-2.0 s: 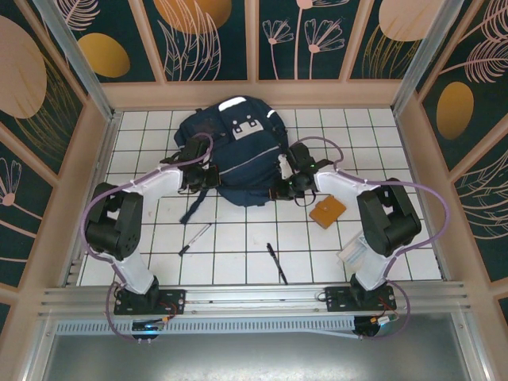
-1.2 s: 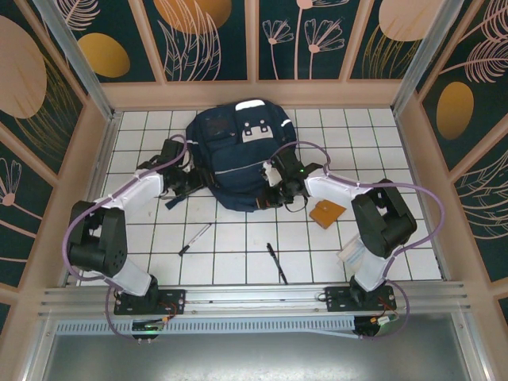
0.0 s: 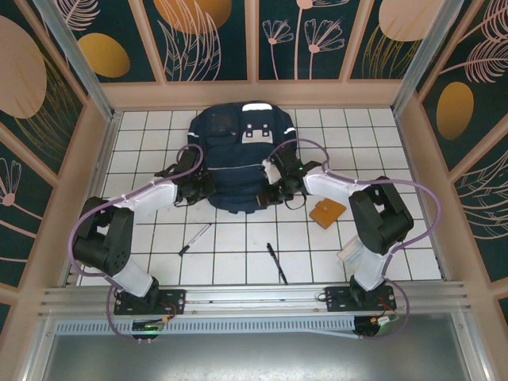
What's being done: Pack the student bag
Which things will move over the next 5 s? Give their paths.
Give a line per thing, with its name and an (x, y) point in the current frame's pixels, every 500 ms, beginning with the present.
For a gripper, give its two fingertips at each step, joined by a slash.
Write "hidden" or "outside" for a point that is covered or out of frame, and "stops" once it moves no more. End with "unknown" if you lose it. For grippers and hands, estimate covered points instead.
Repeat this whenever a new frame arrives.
robot's left gripper: (208, 190)/(208, 190) (186, 175)/(197, 173) (188, 188)/(203, 181) (194, 188)/(194, 188) (203, 186)/(203, 186) (206, 187)/(206, 187) (204, 166)/(216, 166) (241, 168)/(255, 176) (246, 177)/(259, 184) (257, 173)/(257, 173) (261, 166)/(261, 166)
robot's right gripper: (261, 202)/(262, 202) (267, 204)/(267, 204) (241, 210)/(241, 210) (257, 207)/(257, 207) (283, 192)/(285, 192) (295, 187)/(302, 188) (308, 171)/(320, 172) (333, 148)/(362, 156) (308, 166)/(326, 168) (287, 160)/(299, 161) (281, 164)/(291, 163)

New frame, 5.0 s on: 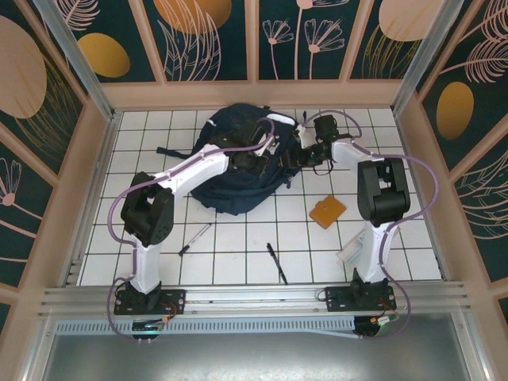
robot's left gripper: (261, 166)/(261, 166) (261, 163)/(261, 163) (259, 161)/(259, 161) (260, 159)/(260, 159) (266, 157)/(266, 157) (272, 143)/(272, 143) (257, 159)/(262, 159) (261, 185)/(271, 184) (261, 184)/(272, 183) (254, 185)/(265, 184) (250, 184)/(250, 184)
robot's right gripper: (281, 163)/(291, 163) (279, 172)/(283, 170) (282, 169)/(282, 169) (273, 183)/(273, 183) (256, 201)/(256, 201) (258, 196)/(265, 194) (279, 168)/(292, 170) (269, 175)/(276, 177) (269, 172)/(269, 172) (262, 168)/(262, 168) (264, 167)/(264, 167)

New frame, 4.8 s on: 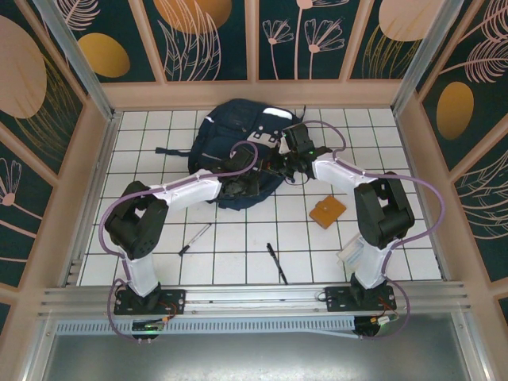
navy blue backpack: (245, 152) (246, 156) (246, 159) (248, 159) (253, 159) (259, 160) (259, 163) (257, 162) (255, 159) stops
robot's left gripper: (251, 187)/(252, 187) (247, 178)/(247, 178) (251, 176)/(251, 176) (255, 175)/(255, 175) (236, 171)/(236, 171) (227, 177)/(227, 177) (247, 167)/(247, 167) (254, 190)/(259, 190) (250, 191)/(258, 191) (244, 196)/(254, 194) (246, 186)/(258, 183)
robot's right gripper: (262, 168)/(262, 168) (278, 158)/(278, 158) (266, 174)/(272, 165) (261, 183)/(262, 170) (270, 178)/(270, 178) (282, 175)/(283, 172) (261, 188)/(263, 173) (277, 187)/(277, 172) (270, 187)/(268, 172) (267, 189)/(266, 183) (264, 165)/(264, 165)

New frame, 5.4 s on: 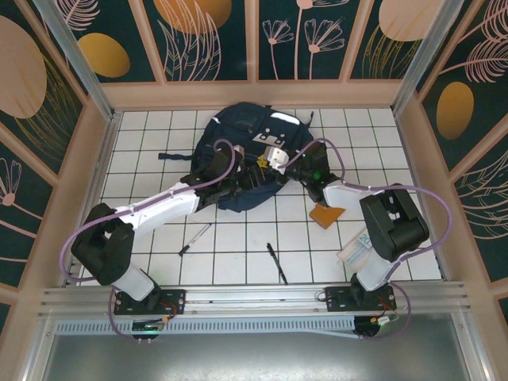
navy blue backpack: (251, 155) (248, 155) (252, 156) (253, 156) (254, 158) (256, 160) (261, 163) (266, 166) (273, 167) (278, 169) (281, 171)
robot's left gripper: (250, 179)/(260, 176) (246, 184)/(246, 184) (233, 182)/(233, 182) (236, 188)/(243, 189) (243, 189)/(246, 189) (233, 186)/(233, 186) (246, 190)/(246, 190) (245, 187)/(245, 187) (230, 186)/(230, 186) (245, 188)/(245, 188) (225, 181)/(225, 181)
robot's right gripper: (259, 161)/(259, 161) (254, 166)/(254, 166) (256, 169)/(256, 169) (258, 169)/(258, 169) (259, 169)/(259, 169) (263, 172)/(263, 172) (258, 183)/(260, 167) (259, 182)/(259, 181) (271, 185)/(273, 172) (256, 185)/(257, 178) (270, 189)/(270, 187)

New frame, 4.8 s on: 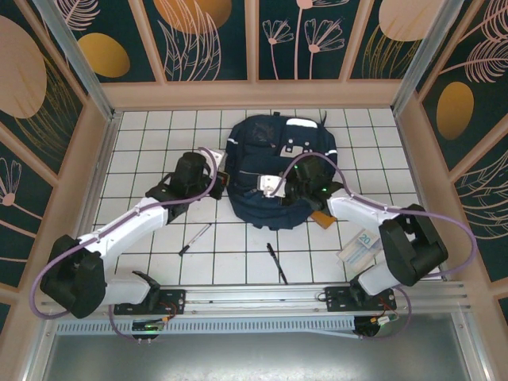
navy blue backpack: (280, 171) (283, 172) (282, 175) (282, 175) (283, 174) (286, 172) (287, 172) (287, 174) (285, 177) (283, 181) (278, 183)
orange wallet: (327, 212) (327, 212) (327, 212) (327, 212) (327, 212) (327, 212) (327, 212) (329, 212) (333, 212) (337, 213) hidden
robot's left gripper: (225, 175)/(225, 175) (244, 187)/(250, 196) (252, 189)/(257, 195) (258, 199)/(259, 201) (249, 195)/(257, 205) (250, 189)/(260, 195) (249, 189)/(257, 194) (257, 193)/(257, 193) (229, 184)/(229, 184) (242, 192)/(242, 192) (221, 179)/(221, 179)
robot's right gripper: (264, 188)/(264, 187) (270, 188)/(270, 186) (269, 191)/(269, 189) (269, 190)/(269, 189) (269, 190)/(269, 189) (270, 188)/(270, 187) (269, 188)/(269, 187) (268, 191)/(268, 189) (267, 191)/(267, 189) (252, 200)/(253, 188) (256, 202)/(256, 201)

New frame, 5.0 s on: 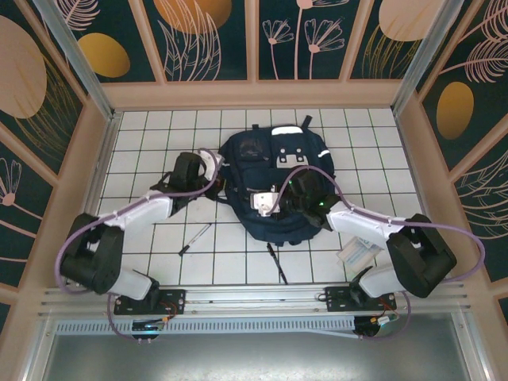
robot's left gripper: (223, 181)/(223, 181) (224, 172)/(231, 177) (227, 191)/(233, 201) (234, 190)/(235, 194) (235, 194)/(235, 203) (238, 198)/(238, 198) (225, 181)/(225, 181) (208, 155)/(220, 166) (249, 186)/(253, 207) (259, 193)/(257, 219) (259, 197)/(257, 222)
robot's right gripper: (256, 201)/(256, 200) (257, 203)/(257, 202) (258, 205)/(258, 203) (258, 206)/(258, 204) (258, 207)/(258, 205) (259, 207)/(258, 205) (258, 205)/(258, 203) (259, 180)/(280, 157) (317, 188)/(342, 199) (346, 204)/(361, 220) (345, 209)/(354, 217)

